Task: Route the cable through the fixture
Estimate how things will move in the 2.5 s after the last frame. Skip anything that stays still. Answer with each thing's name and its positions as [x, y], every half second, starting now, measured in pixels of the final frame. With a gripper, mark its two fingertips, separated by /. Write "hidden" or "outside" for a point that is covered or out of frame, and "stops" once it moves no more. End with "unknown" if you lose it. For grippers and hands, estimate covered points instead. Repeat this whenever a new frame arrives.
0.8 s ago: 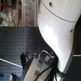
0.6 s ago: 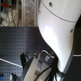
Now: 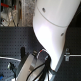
white cable: [38, 56] [38, 53] [39, 52] [40, 50] [40, 50] [40, 49]
robot gripper: [32, 63]/[33, 65] [29, 58]/[31, 60] [27, 53]/[29, 55] [26, 50]/[28, 52] [27, 49]/[28, 52] [27, 48]/[28, 50]

